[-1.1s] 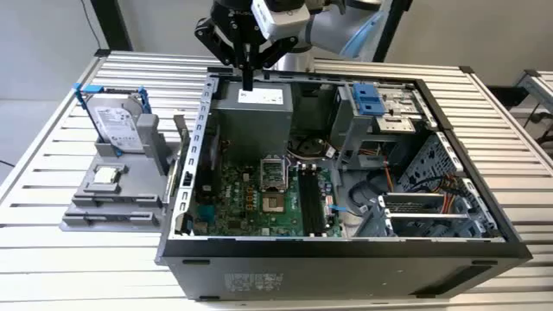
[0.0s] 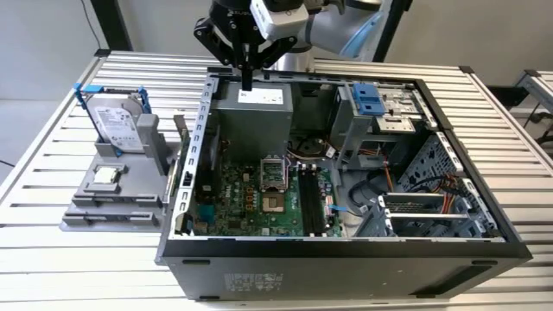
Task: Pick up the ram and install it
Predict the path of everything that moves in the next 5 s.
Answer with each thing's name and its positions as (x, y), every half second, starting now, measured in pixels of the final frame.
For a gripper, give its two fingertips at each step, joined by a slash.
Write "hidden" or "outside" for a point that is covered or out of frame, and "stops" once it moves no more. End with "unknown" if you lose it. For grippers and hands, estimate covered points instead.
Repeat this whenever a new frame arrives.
gripper: (247, 89)/(247, 89) (244, 89)/(244, 89) (238, 89)/(238, 89) (230, 89)/(230, 89) (220, 88)/(220, 88) (209, 88)/(209, 88) (199, 88)/(199, 88) (189, 88)/(189, 88) (180, 87)/(180, 87) (171, 87)/(171, 87) (158, 87)/(158, 87)

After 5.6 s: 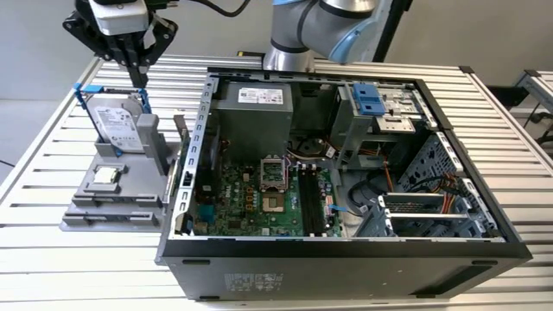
gripper: (141, 86)/(141, 86) (127, 86)/(127, 86) (117, 86)/(117, 86) (112, 87)/(112, 87) (105, 87)/(105, 87) (99, 87)/(99, 87) (95, 87)/(95, 87) (96, 87)/(96, 87) (92, 87)/(92, 87) stops

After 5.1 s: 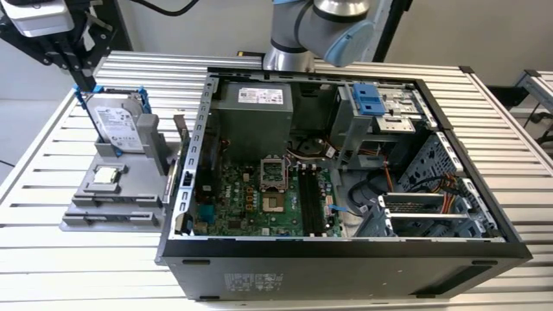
gripper: (91, 89)/(91, 89) (87, 94)/(87, 94) (83, 99)/(83, 99) (79, 105)/(79, 105) (75, 111)/(75, 111) (70, 118)/(70, 118) (67, 123)/(67, 123) stops

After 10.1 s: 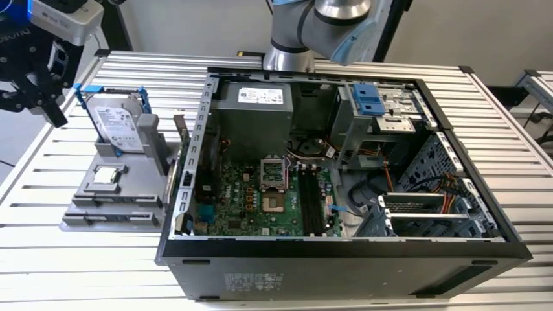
gripper: (61, 125)/(61, 125) (60, 125)/(60, 125) (60, 125)/(60, 125) (59, 126)/(59, 126) (59, 126)/(59, 126) (59, 126)/(59, 126) (58, 127)/(58, 127) (58, 127)/(58, 127) (58, 127)/(58, 127) (58, 128)/(58, 128) (63, 97)/(42, 146)

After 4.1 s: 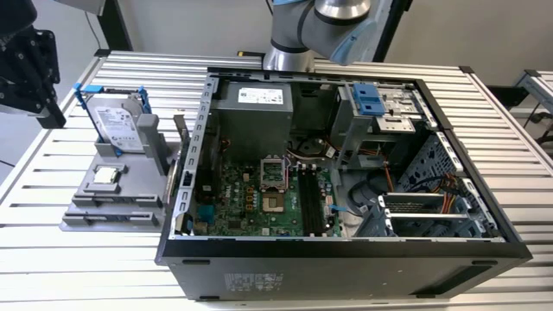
gripper: (58, 127)/(58, 127) (58, 128)/(58, 128) (63, 97)/(42, 146) (62, 98)/(43, 146) (66, 99)/(42, 148) (70, 104)/(45, 152) (74, 106)/(50, 154) (77, 109)/(53, 157) (78, 111)/(54, 159) (79, 111)/(54, 160) (81, 116)/(57, 164)

